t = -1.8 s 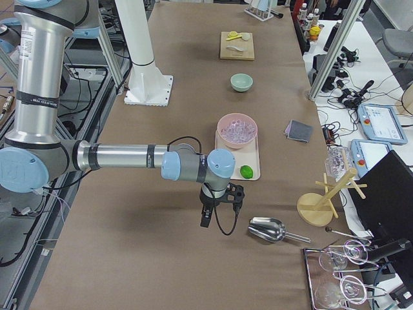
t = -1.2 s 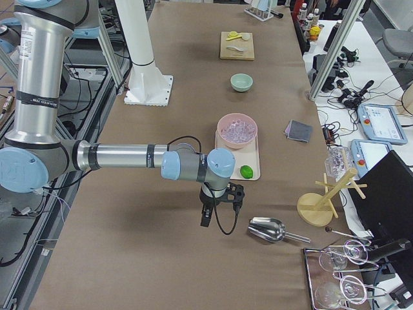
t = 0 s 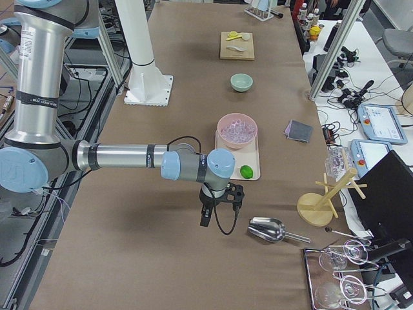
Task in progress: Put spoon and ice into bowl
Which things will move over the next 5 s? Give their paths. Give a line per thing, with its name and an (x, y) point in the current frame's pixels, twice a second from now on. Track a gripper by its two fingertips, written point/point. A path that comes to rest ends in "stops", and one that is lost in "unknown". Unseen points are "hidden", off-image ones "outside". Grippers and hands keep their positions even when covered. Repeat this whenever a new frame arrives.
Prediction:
robot's left gripper: outside/(229, 2) outside/(229, 1) outside/(230, 0) outside/(230, 0) outside/(231, 0) outside outside/(243, 0) (248, 12)/(243, 16) (243, 27)/(237, 32) (239, 35)/(235, 40) (235, 40)/(232, 46)
robot's right gripper: (207, 202)/(204, 223) (207, 201)/(203, 222) (207, 200)/(203, 221) (208, 199)/(205, 220) (210, 198)/(207, 219) (216, 194)/(213, 215) (229, 178)/(229, 199) (243, 162)/(245, 183) (244, 151)/(244, 171) (244, 146)/(244, 166) (246, 143)/(247, 163)

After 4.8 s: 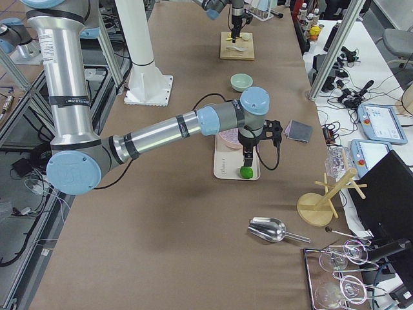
white spoon: (236, 48) (236, 48) (236, 48) (236, 48) (236, 48) (236, 48) (236, 48) (239, 46) (244, 44) (252, 43) (255, 43)
robot's left gripper: (236, 38)/(232, 44) (234, 41)/(231, 47) (233, 45)/(230, 50) (234, 47)/(231, 51) (233, 47)/(231, 50) (233, 47)/(231, 50) (232, 49)/(231, 50) (233, 47)/(233, 48) (238, 45)/(238, 46) (245, 45)/(245, 45) (248, 45)/(248, 46)
robot's right gripper: (246, 144)/(246, 164) (246, 142)/(247, 162) (247, 141)/(249, 160) (247, 140)/(249, 160) (247, 141)/(249, 161) (247, 141)/(248, 161) (247, 141)/(248, 161) (252, 135)/(252, 154) (248, 118)/(249, 136) (238, 109)/(239, 124) (238, 111)/(240, 125)

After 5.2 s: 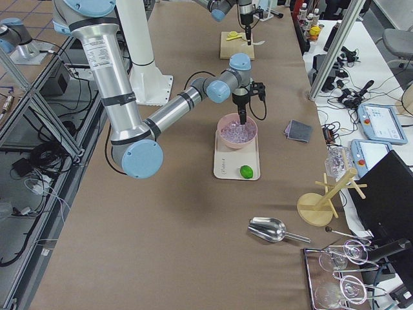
white spoon: (256, 43) (255, 48) (254, 52) (254, 53) (254, 54) (254, 54) (254, 54) (254, 54) (253, 56) (247, 62) hidden
clear ice cube: (241, 133) (241, 133) (241, 133) (241, 133) (241, 133) (242, 133) (242, 131) (243, 130) (246, 127) (249, 122) (250, 117)
robot's left gripper: (248, 45)/(248, 46) (249, 50)/(249, 51) (247, 54)/(247, 55) (246, 56)/(246, 57) (246, 56)/(246, 57) (246, 56)/(246, 57) (246, 56)/(246, 57) (246, 56)/(246, 57) (247, 57)/(247, 58) (240, 65)/(240, 66) (233, 72)/(233, 73)
robot's right gripper: (240, 111)/(242, 124) (240, 113)/(242, 125) (242, 118)/(244, 130) (242, 121)/(244, 132) (240, 122)/(242, 133) (239, 124)/(241, 133) (239, 127)/(240, 133) (241, 126)/(241, 130) (245, 123)/(245, 128) (249, 118)/(249, 122) (250, 113)/(251, 117)

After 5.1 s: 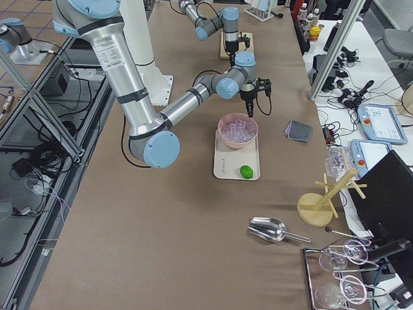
clear ice cube: (250, 116) (251, 112) (251, 108) (250, 101) (248, 93) (245, 89) (243, 84) hidden hidden hidden hidden
robot's left gripper: (232, 73)/(232, 74) (231, 77)/(231, 78) (233, 75)/(233, 78) (240, 66)/(241, 72) (250, 50)/(250, 58) (251, 39)/(251, 47) (252, 38)/(251, 46) (252, 38)/(251, 46) (252, 38)/(251, 46) (252, 38)/(251, 45) (252, 34)/(252, 42)
robot's right gripper: (250, 112)/(251, 117) (250, 109)/(251, 113) (251, 106)/(251, 110) (251, 95)/(251, 100) (247, 88)/(248, 92) (244, 83)/(244, 87) (243, 79)/(243, 83) (242, 78)/(242, 82) (241, 76)/(241, 82) (242, 75)/(242, 86) (243, 91)/(244, 102)

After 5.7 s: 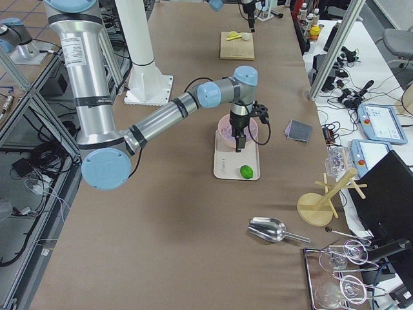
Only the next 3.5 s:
robot's left gripper: (252, 25)/(252, 33) outside/(252, 4) outside outside outside stops
robot's right gripper: (234, 137)/(238, 151) (235, 159)/(239, 175) (237, 172)/(239, 189) (230, 182)/(229, 203) (221, 189)/(218, 211) (219, 192)/(215, 214) stops

